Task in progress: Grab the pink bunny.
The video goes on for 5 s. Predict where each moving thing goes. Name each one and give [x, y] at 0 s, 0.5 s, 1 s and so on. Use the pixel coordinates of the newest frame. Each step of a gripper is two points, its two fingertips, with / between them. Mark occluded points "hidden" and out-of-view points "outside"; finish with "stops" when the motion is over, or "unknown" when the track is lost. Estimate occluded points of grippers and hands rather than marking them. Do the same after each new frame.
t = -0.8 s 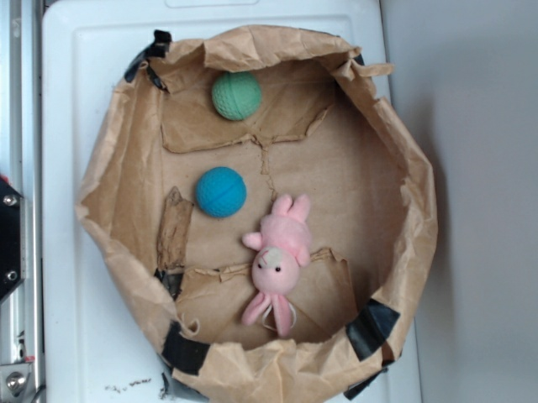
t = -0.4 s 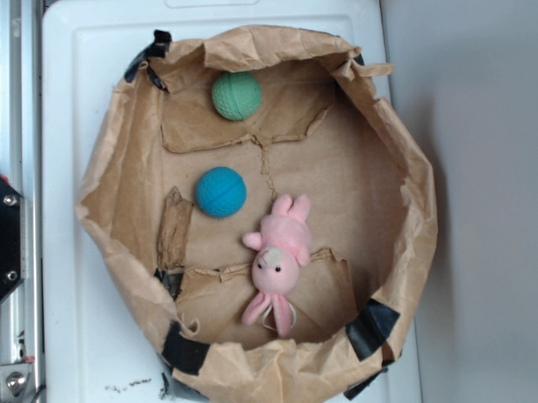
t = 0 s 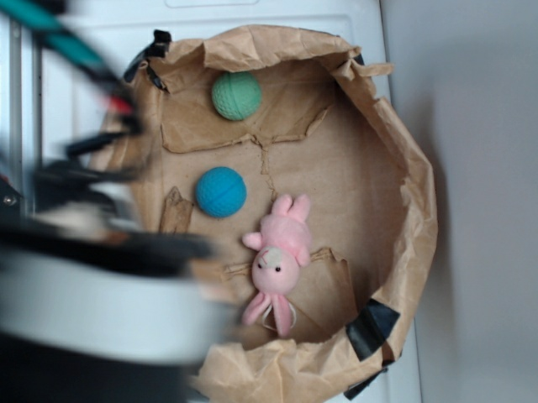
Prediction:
brown paper bag: [259, 215] [259, 215] [259, 215] [259, 215] [259, 215] [255, 219] [249, 223] [247, 224] [250, 220] [254, 215] [256, 214]
black robot gripper: [126, 243]/[189, 315] [177, 245]/[240, 313] [228, 247]/[291, 311] [253, 226]/[305, 292] [261, 189]/[294, 260] [156, 218]/[203, 285] [95, 246]/[146, 304] [88, 248]/[136, 302] [122, 253]/[179, 312] [186, 250]/[252, 311] [221, 238]/[285, 296]

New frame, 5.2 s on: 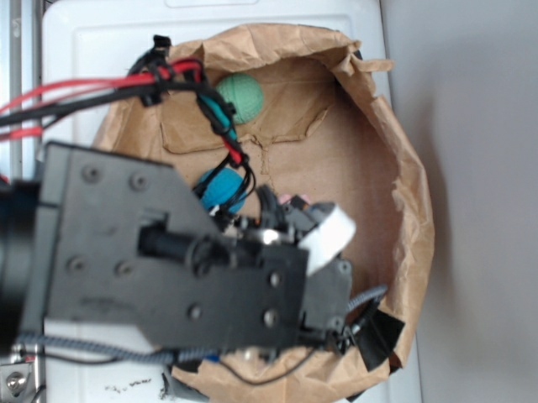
pink plush bunny: [277, 259] [277, 258] [275, 257] [280, 274] [282, 285] [290, 285] [318, 272] [330, 264] [309, 260] [300, 259] [285, 264]
blue rubber ball: [220, 192] [220, 192] [220, 192] [219, 193] [211, 196] [206, 199] [212, 198] [219, 196] hidden hidden hidden
brown paper bag: [257, 214] [259, 216] [258, 216] [249, 220] [239, 222] [242, 224] [251, 221] [257, 220] [263, 219] [261, 219] [258, 219]
black robot gripper: [231, 233]/[293, 290] [229, 238]/[287, 291] [215, 245]/[271, 298] [149, 257]/[203, 304] [118, 260]/[168, 302] [142, 261]/[195, 305] [221, 258]/[275, 300] [283, 236]/[331, 281] [290, 218]/[324, 260] [284, 222]/[321, 264] [265, 233]/[306, 274]

